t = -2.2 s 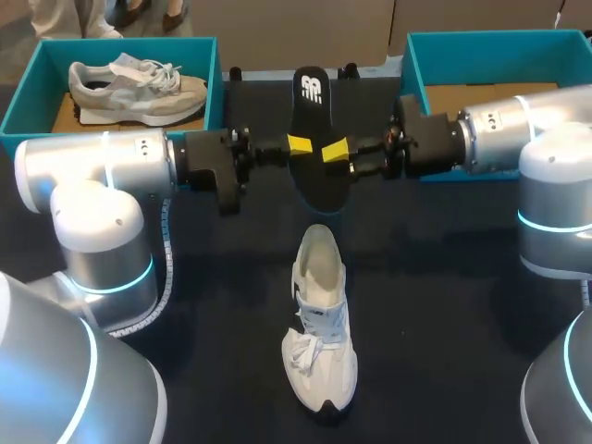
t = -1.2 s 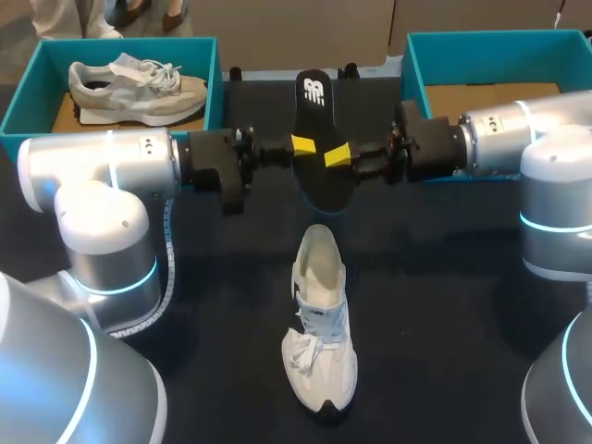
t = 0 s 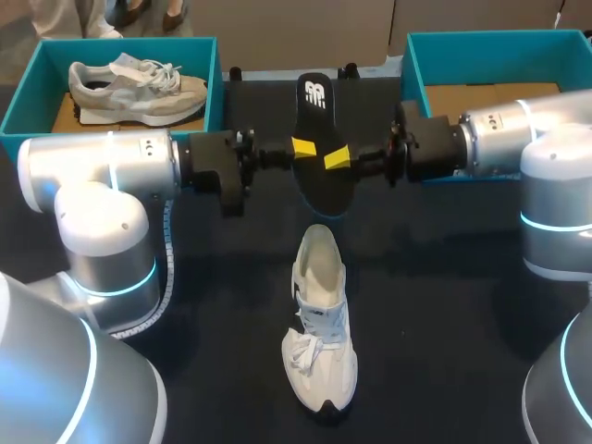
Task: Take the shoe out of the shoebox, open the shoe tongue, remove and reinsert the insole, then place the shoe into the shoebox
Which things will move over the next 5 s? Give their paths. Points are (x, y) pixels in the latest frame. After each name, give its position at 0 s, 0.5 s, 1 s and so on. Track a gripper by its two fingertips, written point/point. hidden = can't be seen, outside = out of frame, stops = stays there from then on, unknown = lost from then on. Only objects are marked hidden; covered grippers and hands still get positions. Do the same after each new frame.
black insole: (322, 148) (324, 151) (327, 152) (330, 153) (333, 156) (333, 159) (330, 164) (330, 172) (331, 180) (328, 183) (323, 185)
robot's left gripper: (314, 151)/(314, 153) (315, 152)/(314, 154) (299, 155)/(290, 182) (287, 147)/(276, 183) (268, 143)/(250, 190) (270, 147)/(246, 196) (254, 162)/(233, 209) (259, 187)/(242, 227) (263, 216)/(246, 250) (275, 238)/(258, 275) (276, 242)/(259, 279)
robot's right gripper: (325, 166)/(326, 172) (327, 168)/(327, 170) (333, 171)/(334, 172) (336, 172)/(336, 173) (341, 178)/(341, 179) (340, 179)/(340, 180) (331, 192)/(332, 192) (336, 197)/(336, 197) (334, 211)/(334, 211) (332, 216)/(332, 216) (328, 218)/(328, 218)

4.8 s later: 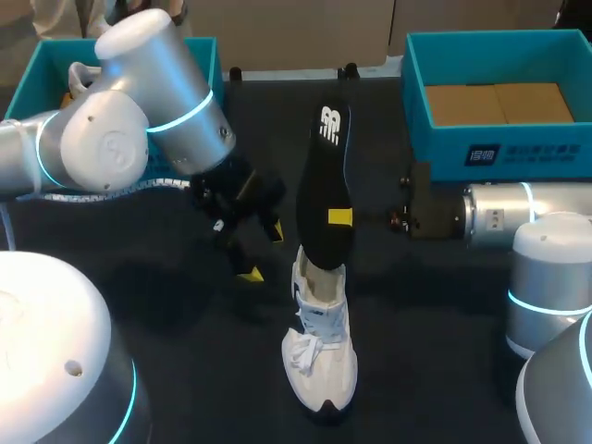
black insole: (326, 187) (320, 182) (324, 185) (327, 183) (327, 183) (327, 183) (326, 185) (325, 195) (325, 201) (325, 202) (326, 211)
robot's left gripper: (276, 243)/(259, 279) (279, 242)/(264, 280) (277, 244)/(265, 283) (284, 242)/(274, 281) (286, 245)/(279, 287) stops
robot's right gripper: (329, 218)/(329, 218) (322, 215)/(323, 214) (325, 217)/(325, 217) (328, 216)/(328, 215) (330, 218)/(330, 218) (328, 217)/(328, 216) (326, 217)/(326, 217) (327, 226)/(327, 225) (322, 236)/(322, 236) stops

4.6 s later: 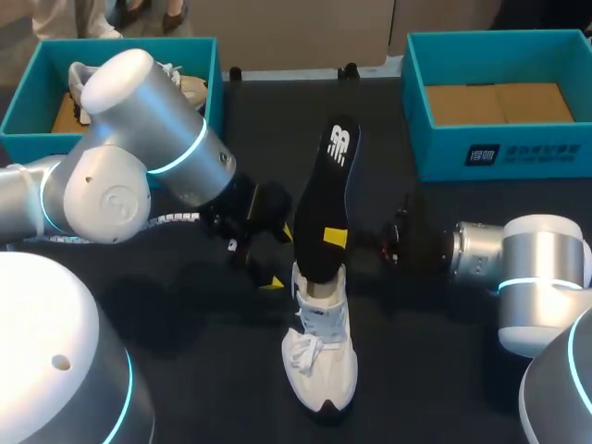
black insole: (326, 202) (326, 213) (327, 226) (326, 237) (321, 240) (317, 237) (317, 235) (317, 234) (319, 233) (320, 235) (321, 250)
robot's right gripper: (324, 235)/(324, 234) (323, 239)/(323, 238) (323, 259)/(324, 258) (325, 274)/(325, 273) (320, 273)/(320, 272) (318, 268)/(318, 265) (317, 265)/(318, 261) (315, 260)/(316, 256) (308, 244)/(309, 240) (311, 231)/(311, 230) (311, 252)/(311, 252)

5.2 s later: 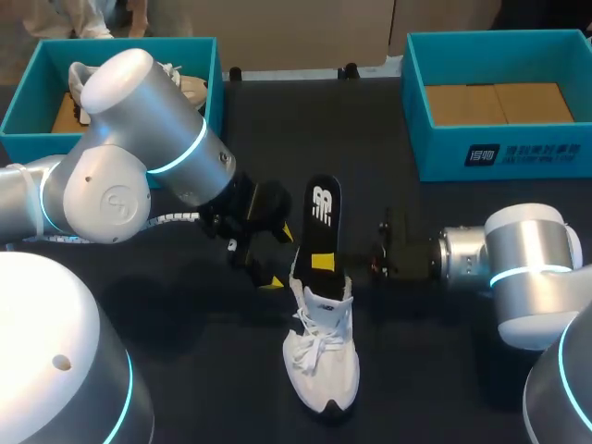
black insole: (322, 259) (322, 262) (322, 265) (322, 270) (322, 286) (322, 296) (321, 296) (322, 301) (322, 313) stops
robot's right gripper: (312, 262)/(312, 261) (308, 272)/(309, 271) (305, 261)/(306, 256) (309, 242)/(309, 241) (309, 264)/(309, 264) (303, 276)/(304, 273) (301, 259)/(303, 255) (309, 246)/(310, 246) (306, 270)/(307, 270) (302, 260)/(304, 256) (305, 246)/(306, 245)

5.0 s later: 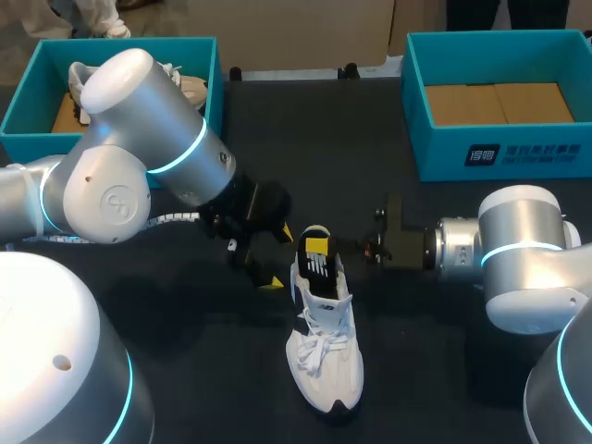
robot's left gripper: (286, 244)/(278, 285) (286, 244)/(278, 285) (286, 244)/(278, 285) (286, 244)/(278, 285) (265, 227)/(246, 265) (238, 204)/(220, 240) (215, 181)/(199, 216) (198, 155)/(176, 188) (188, 136)/(160, 164) (170, 124)/(129, 149) (156, 106)/(113, 127)
robot's right gripper: (305, 246)/(306, 245) (310, 257)/(310, 257) (304, 260)/(308, 258) (302, 243)/(307, 239) (312, 238)/(317, 236) (341, 207)/(347, 209) (357, 187)/(367, 197) (368, 184)/(372, 186) (369, 186)/(369, 186) (343, 204)/(343, 204) (318, 218)/(318, 218)

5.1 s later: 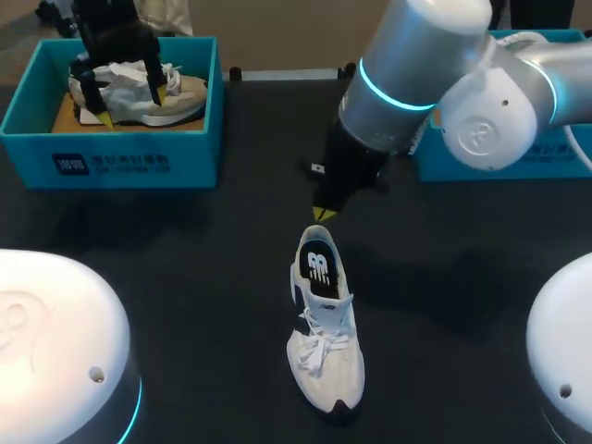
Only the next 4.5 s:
robot's right gripper: (317, 216)/(317, 216) (314, 243)/(314, 243) (305, 255)/(305, 255) (314, 263)/(314, 263) (316, 264)/(316, 264) (314, 268)/(314, 268) (317, 275)/(317, 275) (312, 260)/(312, 260) (313, 246)/(313, 246) (316, 252)/(316, 252)

